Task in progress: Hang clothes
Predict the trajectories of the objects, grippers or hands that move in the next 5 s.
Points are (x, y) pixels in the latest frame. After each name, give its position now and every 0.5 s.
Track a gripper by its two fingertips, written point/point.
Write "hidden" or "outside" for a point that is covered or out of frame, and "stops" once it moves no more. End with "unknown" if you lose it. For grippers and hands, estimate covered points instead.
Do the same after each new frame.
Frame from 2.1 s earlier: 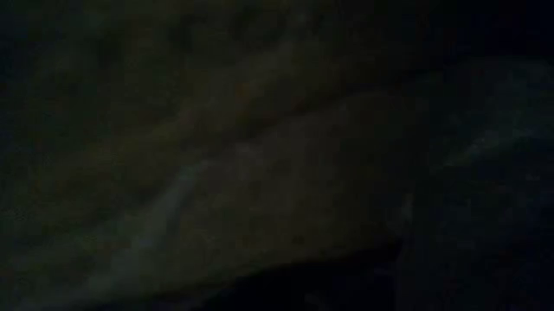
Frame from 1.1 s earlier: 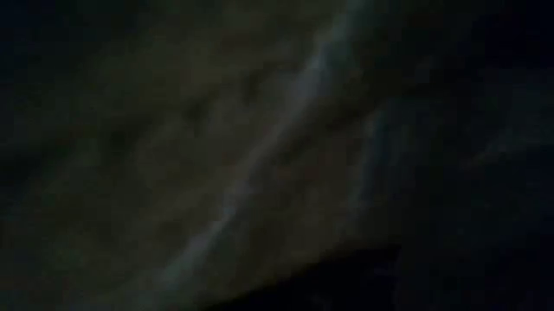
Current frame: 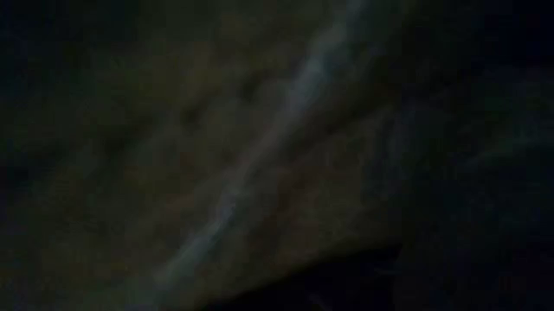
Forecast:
gray t-shirt: (268, 152) (268, 152) (268, 152) (268, 152) (268, 152) (268, 152) (268, 152) (269, 152) (270, 151) (271, 150) (281, 149)

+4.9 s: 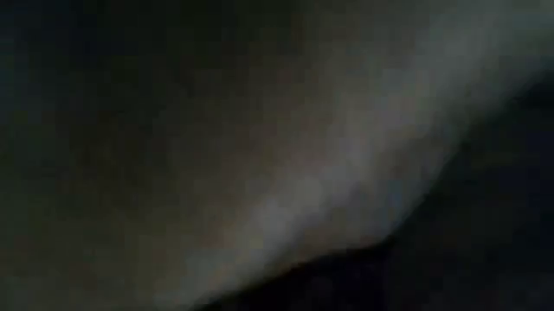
gray t-shirt: (273, 147) (314, 158) (348, 162) (358, 155) (361, 147) (363, 140) (367, 135) (380, 129) (388, 125) stops
gray clothes hanger: hidden hidden (301, 64) (302, 54) (303, 41) (304, 29) (307, 18) (310, 13) stops
black clothes hanger: hidden hidden (309, 150) (305, 153) (308, 152) (311, 151) (315, 148) (323, 147) (329, 150) stops
left gripper: outside outside (284, 71)/(288, 69) (285, 58)/(289, 56) (284, 40)/(289, 37) (284, 22)/(289, 18) (285, 6)/(291, 4) (281, 12)/(286, 9) (279, 15)/(284, 11) (274, 7)/(280, 4) (244, 31)/(250, 26)
right gripper: outside outside (411, 79)/(416, 83) (389, 47)/(393, 55) (389, 27)/(392, 37) (388, 7)/(391, 18) (378, 7)/(381, 12) outside outside (383, 0)/(388, 3) outside

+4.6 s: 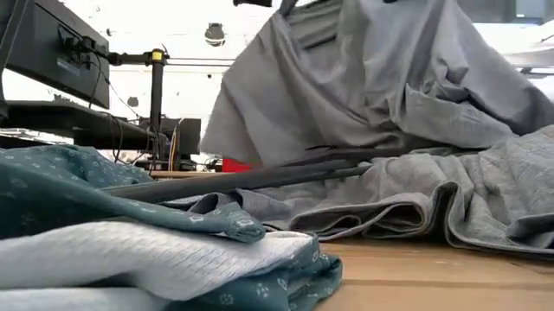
gray t-shirt: (385, 125) (390, 124) (391, 124) (391, 119) (395, 119) (396, 121) (394, 123) (390, 121) (374, 120) (341, 128) (337, 122)
gray clothes hanger: (312, 19) (313, 11) (315, 10) (314, 5) (314, 4) (314, 7) (313, 10) (311, 6) (304, 4) (293, 11) (293, 7)
black clothes hanger: (329, 157) (329, 153) (327, 148) (324, 143) (324, 145) (326, 151) (327, 152) (324, 151) (318, 149) (303, 146) (300, 147)
dark gray clothes hanger: (264, 178) (264, 175) (264, 171) (261, 170) (260, 170) (261, 173) (261, 175) (260, 174) (258, 174) (251, 174) (254, 170)
left gripper: (267, 6)/(273, 4) (238, 37)/(244, 32) (246, 22)/(250, 17) (226, 58)/(230, 55) (223, 54)/(227, 51) (235, 26)/(239, 22) (242, 13)/(246, 8) (253, 17)/(257, 12) (266, 5)/(271, 2) outside outside

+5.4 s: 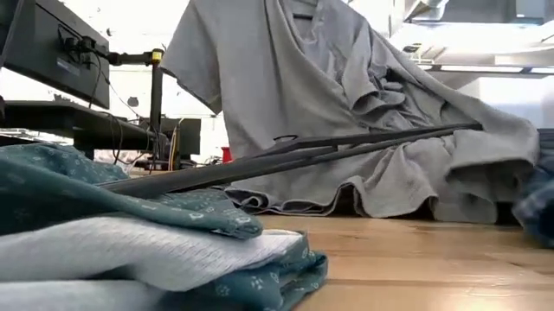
gray t-shirt: (333, 117) (333, 113) (333, 111) (333, 108) (319, 108) (304, 108) (296, 103) (295, 98) stops
black clothes hanger: (299, 148) (295, 149) (294, 155) stops
dark gray clothes hanger: (255, 168) (255, 169) (255, 173) (251, 174) (242, 175) (245, 177) (252, 178) stops
navy plaid shirt: (530, 192) (512, 189) (500, 187) (493, 186) stops
right gripper: outside outside (327, 0)/(333, 3) outside outside outside outside outside outside (374, 2)/(381, 7) (371, 2)/(377, 7)

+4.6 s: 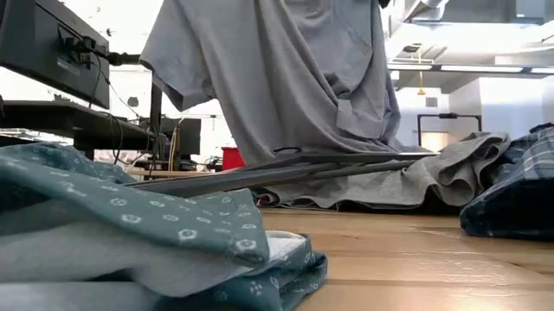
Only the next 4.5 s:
gray t-shirt: (298, 96) (296, 98) (327, 125) (361, 127) (361, 115) (359, 109) (357, 106) (354, 104) (326, 109) (297, 114)
gray clothes hanger: hidden (287, 1) (296, 41) (292, 50) (291, 50) (294, 49) (293, 50) (291, 51) (293, 47) (293, 43)
black clothes hanger: (294, 158) (294, 158) (294, 161) (294, 158) (291, 161) (292, 160) (287, 163) (280, 166) stops
dark gray clothes hanger: (255, 178) (255, 178) (244, 176) (235, 171) (251, 174) (259, 176) (258, 178) (256, 181) stops
navy plaid shirt: (490, 186) (490, 186) (490, 186) (487, 185) (480, 183) stops
left gripper: outside outside (211, 53)/(218, 49) (209, 43)/(217, 40) (209, 42)/(216, 39) (207, 43)/(215, 40) (210, 43)/(218, 39) (215, 42)/(222, 38) (223, 36)/(231, 31) (236, 42)/(245, 36)
right gripper: (374, 2)/(381, 7) (370, 2)/(376, 7) (332, 14)/(336, 17) (324, 5)/(329, 9) outside outside outside (370, 10)/(375, 14) outside (354, 15)/(362, 30)

